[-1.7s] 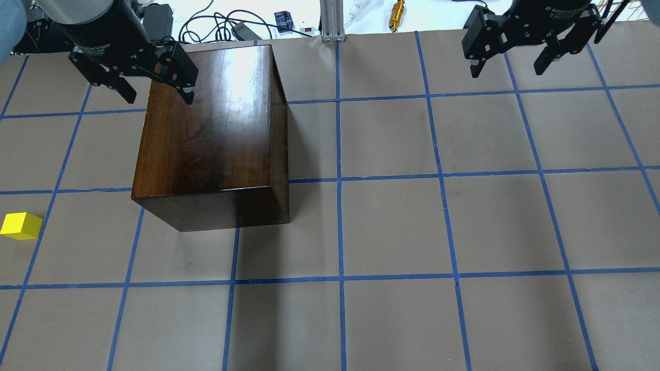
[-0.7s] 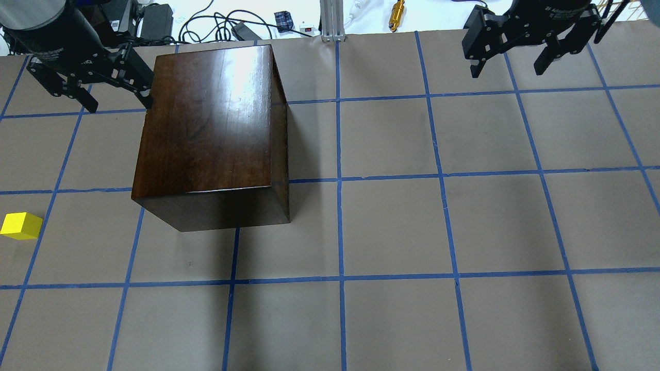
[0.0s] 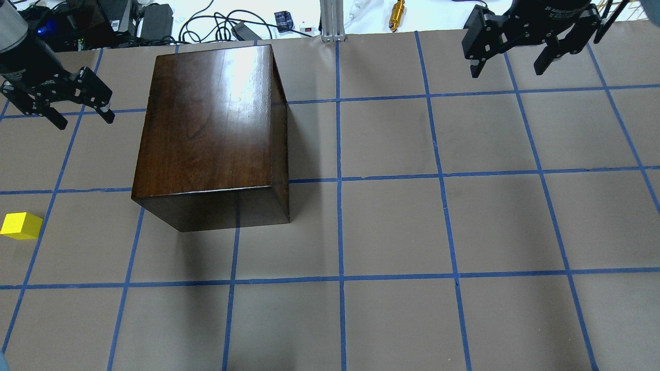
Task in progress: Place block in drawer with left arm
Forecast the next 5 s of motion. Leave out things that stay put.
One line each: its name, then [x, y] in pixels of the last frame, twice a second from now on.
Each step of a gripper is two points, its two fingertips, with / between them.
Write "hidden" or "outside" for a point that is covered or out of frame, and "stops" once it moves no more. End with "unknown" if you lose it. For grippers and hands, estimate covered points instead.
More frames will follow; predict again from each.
wooden drawer: hidden hidden hidden hidden hidden hidden hidden hidden [202, 134] [197, 134] [188, 135]
robot's left gripper: [68, 125]/[113, 119] [78, 136]/[117, 130] [97, 145]/[133, 139] [103, 148]/[138, 141] [108, 150]/[142, 143] [114, 152]/[146, 144] [116, 153]/[148, 144] [117, 153]/[149, 145] [117, 152]/[149, 145] [111, 154]/[143, 146] [101, 155]/[133, 146]

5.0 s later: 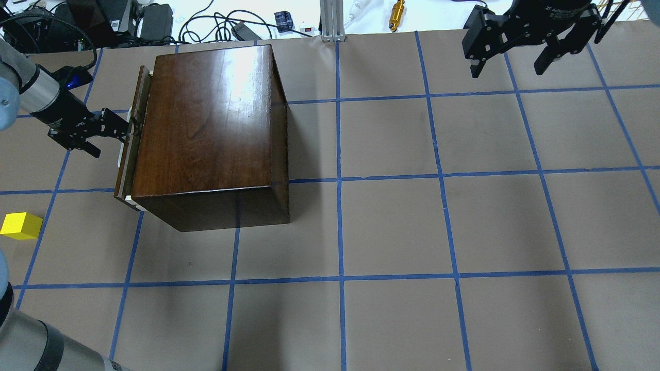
wooden drawer: [188, 135] [178, 136] [169, 137] [161, 138] stops
robot's left gripper: [101, 155]/[133, 146] [91, 156]/[123, 146] [83, 158]/[115, 147] [73, 161]/[105, 149] [68, 162]/[100, 150] [58, 155]/[91, 142] [22, 151]/[59, 145] outside/[8, 189] outside outside [5, 208]/[5, 243]

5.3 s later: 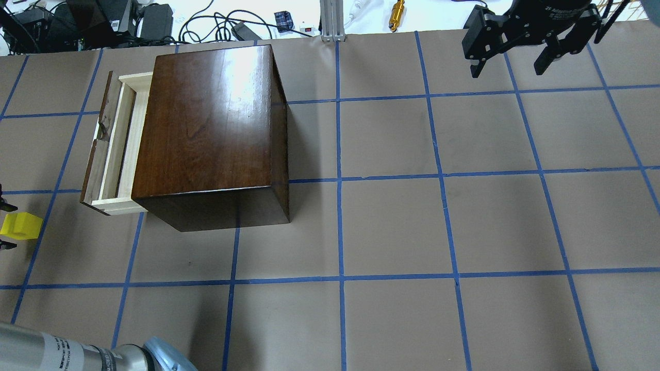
yellow block: [22, 226] [22, 226] [22, 226] [22, 226] [22, 226] [23, 226] [23, 226] [23, 226] [18, 220] [8, 190] [17, 149]
robot's left gripper: [13, 211]/[12, 245] [15, 213]/[13, 247] [18, 214]/[16, 247] [22, 214]/[18, 247] [24, 214]/[20, 247] [28, 215]/[25, 248] [30, 217]/[27, 246] [31, 222]/[29, 241] [27, 218]/[24, 238] [16, 196]/[11, 217] [18, 153]/[11, 174]

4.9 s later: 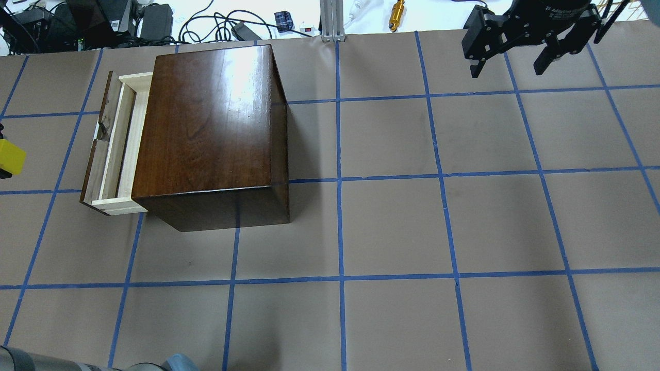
yellow block: [6, 157] [51, 129] [85, 126] [111, 124] [121, 123] [127, 125] [130, 128] [132, 134] stops
robot's left gripper: [12, 162]/[6, 183] [55, 130]/[49, 152] [103, 123]/[99, 143] [116, 124]/[112, 144] [131, 122]/[127, 141] [135, 124]/[131, 143] [138, 126]/[135, 145] [138, 120]/[133, 149] [124, 106]/[120, 141] [111, 95]/[115, 130] [136, 101]/[158, 130]

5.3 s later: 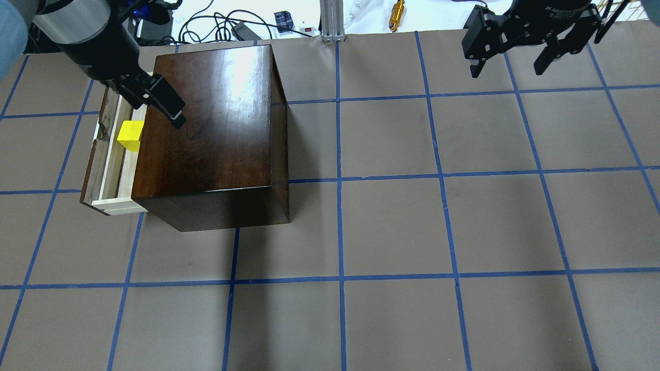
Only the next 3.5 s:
robot's left gripper: [143, 106]/[179, 126] [136, 105]/[184, 112] [135, 97]/[187, 97] stops

